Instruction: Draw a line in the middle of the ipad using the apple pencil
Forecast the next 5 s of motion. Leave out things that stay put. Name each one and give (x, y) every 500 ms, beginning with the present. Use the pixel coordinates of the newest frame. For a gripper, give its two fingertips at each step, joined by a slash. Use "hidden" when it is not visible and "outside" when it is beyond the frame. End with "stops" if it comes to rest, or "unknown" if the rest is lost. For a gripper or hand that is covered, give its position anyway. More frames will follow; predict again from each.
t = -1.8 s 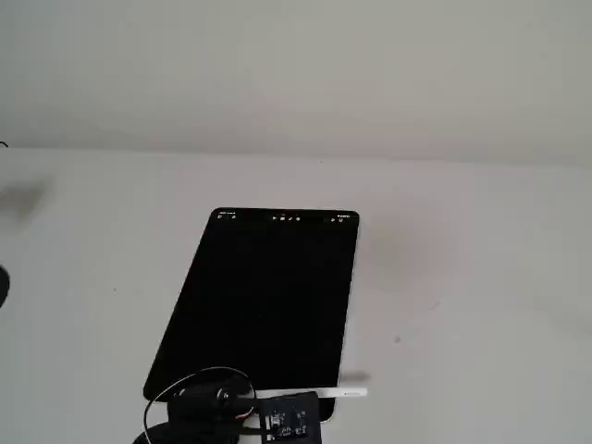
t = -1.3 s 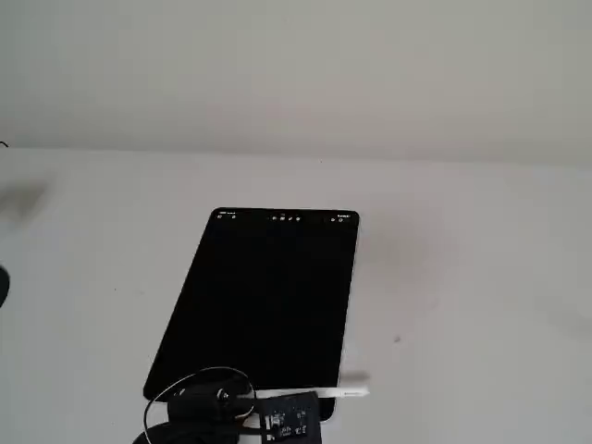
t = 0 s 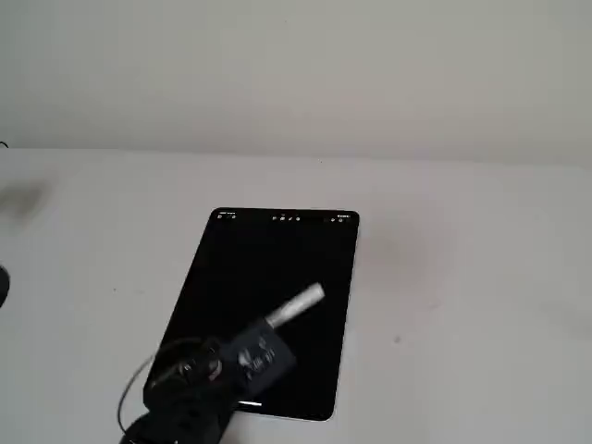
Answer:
white Apple Pencil: (261, 327) (241, 275) (248, 246) (260, 222) (266, 214) (265, 214) (270, 217) (272, 250) (272, 288) (269, 305) (270, 307)
black robot gripper: (231, 339)/(239, 349) (226, 293)/(237, 297) (239, 270)/(251, 271) (253, 253)/(265, 253) (260, 245)/(272, 246) (260, 244)/(272, 245) (261, 253)/(273, 255) (260, 280)/(272, 283) (257, 310)/(269, 314) (249, 328)/(265, 333) (241, 315)/(262, 332)

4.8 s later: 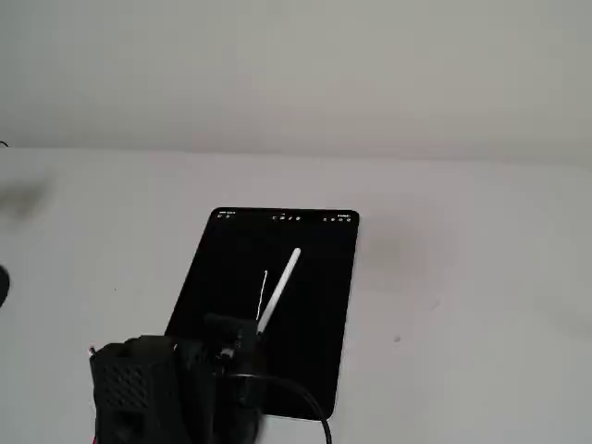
black robot gripper: (244, 330)/(265, 337) (236, 291)/(259, 324) (229, 305)/(241, 342) (215, 334)/(221, 371) (223, 376)/(227, 409) (232, 390)/(234, 422) stops

